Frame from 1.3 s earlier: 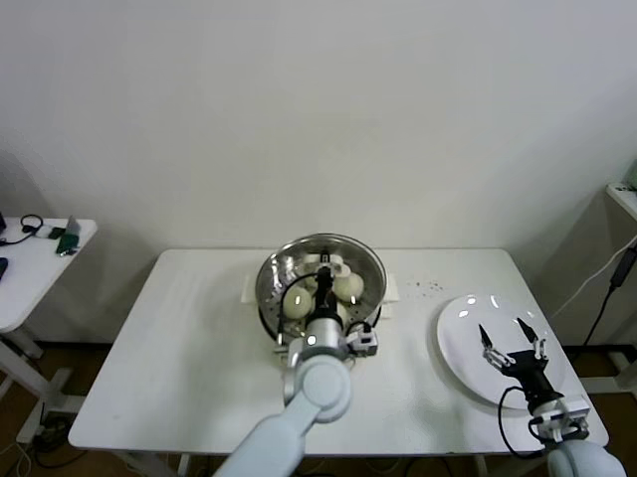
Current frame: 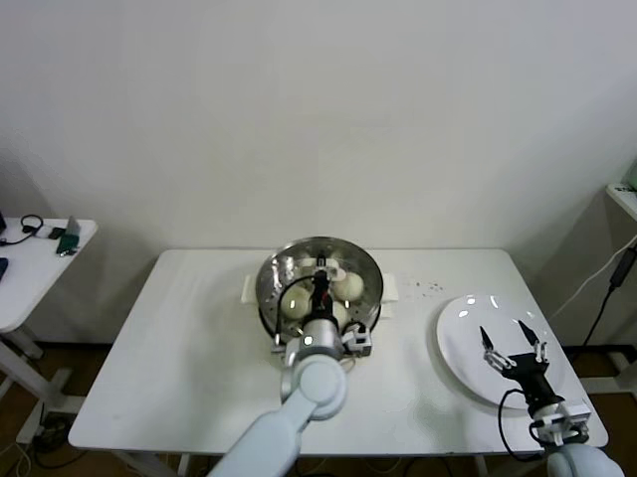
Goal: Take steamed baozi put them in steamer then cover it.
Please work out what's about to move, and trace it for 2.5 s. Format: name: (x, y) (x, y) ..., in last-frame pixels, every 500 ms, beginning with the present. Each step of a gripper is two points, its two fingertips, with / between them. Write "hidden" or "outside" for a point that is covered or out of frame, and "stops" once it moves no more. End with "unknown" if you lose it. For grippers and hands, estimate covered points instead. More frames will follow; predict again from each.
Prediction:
robot's left gripper: (318, 257)/(318, 260) (317, 252)/(319, 268) (301, 248)/(310, 278) (246, 248)/(268, 275) (188, 269)/(230, 286) (171, 292)/(216, 300)

